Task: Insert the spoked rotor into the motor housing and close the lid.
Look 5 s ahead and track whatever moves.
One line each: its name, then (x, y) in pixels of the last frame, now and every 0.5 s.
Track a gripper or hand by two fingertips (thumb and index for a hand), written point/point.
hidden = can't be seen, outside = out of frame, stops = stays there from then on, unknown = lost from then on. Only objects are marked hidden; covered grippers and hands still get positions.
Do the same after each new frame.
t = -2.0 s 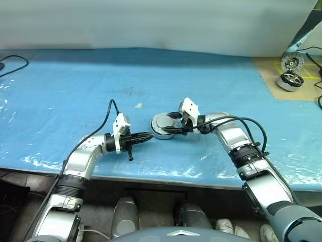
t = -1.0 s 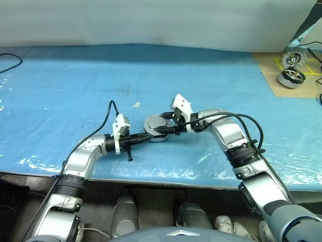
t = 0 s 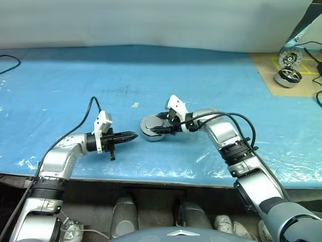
round silver lid: (153, 125) (148, 125) (144, 125) (148, 124) (161, 130) (163, 131) (158, 130) (155, 129) (153, 129) (152, 129) (149, 126)
silver motor housing with rotor: (153, 130) (148, 129) (144, 129) (147, 128) (159, 134) (161, 136) (157, 136) (155, 134) (153, 133) (152, 132) (149, 130)
left gripper: (138, 134)/(137, 136) (141, 128)/(140, 129) (140, 121)/(139, 123) (139, 120)/(138, 122) (138, 122)/(137, 123) (139, 123)/(138, 124) stops
right gripper: (149, 130)/(155, 115) (144, 130)/(151, 116) (138, 130)/(146, 116) (143, 130)/(150, 115) (159, 136)/(163, 120) (161, 136)/(164, 121) (156, 135)/(160, 120) (150, 134)/(157, 119) (149, 134)/(156, 120) (147, 133)/(155, 119) (144, 130)/(152, 117)

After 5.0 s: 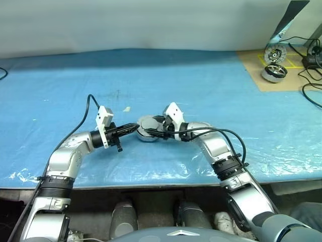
round silver lid: (149, 126) (148, 124) (151, 126) (148, 127) (145, 129) (145, 128) (148, 128) (151, 133) (152, 134) (155, 133) (157, 132)
silver motor housing with rotor: (149, 130) (147, 129) (150, 132) (147, 132) (146, 133) (145, 132) (148, 131) (151, 136) (152, 137) (155, 136) (157, 135)
left gripper: (139, 125)/(138, 127) (138, 125)/(137, 127) (134, 127)/(133, 129) (135, 138)/(134, 140) (134, 138)/(133, 139) (135, 136)/(134, 137) (138, 131)/(137, 133) (144, 127)/(143, 128) (145, 128)/(144, 129) (146, 130)/(145, 132) (147, 132)/(146, 133)
right gripper: (144, 130)/(152, 117) (143, 127)/(151, 114) (147, 131)/(153, 117) (144, 131)/(150, 117) (142, 134)/(148, 119) (141, 133)/(147, 119) (143, 133)/(149, 119) (146, 138)/(153, 123) (148, 139)/(154, 124) (150, 138)/(158, 120) (152, 135)/(159, 118)
human hand: outside outside outside outside (312, 178)/(311, 165) (311, 176)/(309, 164) (313, 179)/(311, 166) (317, 185)/(316, 172) (319, 187)/(318, 174) outside outside

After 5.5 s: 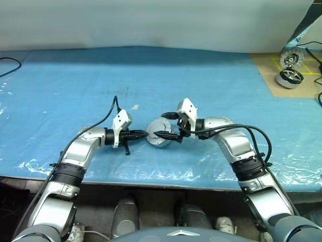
round silver lid: (159, 131) (164, 131) (166, 130) (166, 130) (166, 130) (164, 130) (163, 130) (162, 130) (160, 128) (157, 128) (157, 130)
right gripper: (153, 133)/(161, 115) (160, 126)/(164, 124) (173, 116)/(176, 119) (165, 132)/(171, 117) (162, 138)/(168, 118) (161, 136)/(167, 120) (160, 135)/(166, 121) (158, 135)/(164, 121) (157, 133)/(163, 119) (154, 132)/(161, 118) (154, 135)/(160, 120)
human hand: outside outside outside outside (319, 187)/(319, 173) (318, 185)/(317, 172) (316, 183)/(315, 170) (314, 180)/(312, 167) (315, 181)/(314, 168) stops

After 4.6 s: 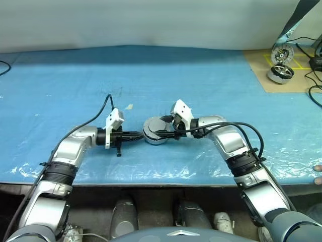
round silver lid: (156, 128) (157, 130) (158, 130) (160, 131) (162, 133) (162, 134) (162, 134) (164, 134) (165, 133) (163, 132) (161, 129)
silver motor housing with rotor: (156, 132) (157, 134) (158, 134) (160, 134) (162, 136) (162, 136) (162, 136) (164, 137) (164, 136) (163, 135) (161, 133)
left gripper: (144, 135)/(143, 136) (145, 137)/(144, 138) (147, 138)/(146, 140) (146, 134)/(145, 135) (153, 133)/(152, 134) (154, 131)/(153, 132) (155, 131)/(154, 132) (155, 132)/(154, 133) (155, 132)/(154, 133) (154, 131)/(153, 133) (151, 128)/(150, 130)
right gripper: (153, 133)/(160, 118) (154, 135)/(160, 120) (155, 136)/(160, 121) (157, 136)/(163, 122) (158, 139)/(164, 124) (157, 139)/(164, 124) (159, 137)/(166, 122) (160, 133)/(169, 117) (182, 127)/(186, 131) (171, 130)/(176, 136) (166, 130)/(171, 136)
human hand: (315, 181)/(313, 168) (315, 183)/(314, 169) (314, 181)/(312, 168) (316, 182)/(314, 169) (317, 185)/(315, 172) (317, 186)/(315, 172) outside outside outside (318, 187)/(317, 173) (319, 187)/(318, 173)

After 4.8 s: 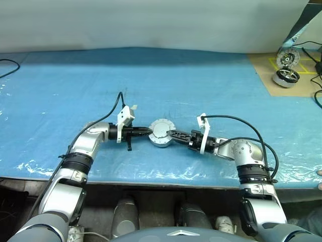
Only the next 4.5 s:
round silver lid: (162, 131) (159, 127) (156, 118) (153, 105) (149, 100) (149, 103) (144, 104) (135, 102) (125, 101) (118, 100)
silver motor housing with rotor: (162, 134) (159, 130) (156, 122) (153, 108) (149, 103) (149, 105) (145, 105) (135, 104) (125, 103) (119, 102)
left gripper: (153, 131)/(152, 133) (147, 124)/(146, 125) (141, 116)/(139, 118) (137, 109)/(136, 114) (144, 100)/(142, 107) (153, 97)/(150, 103) (151, 96)/(148, 101) (140, 95)/(138, 100) (130, 94)/(128, 100) (124, 92)/(123, 97)
right gripper: (167, 132)/(172, 138) (165, 127)/(169, 134) (165, 118)/(168, 126) (162, 106)/(164, 114) (159, 102)/(162, 111) (159, 104)/(162, 112) (159, 104)/(161, 112) (159, 103)/(163, 111) (160, 102)/(164, 109) (162, 102)/(166, 109)

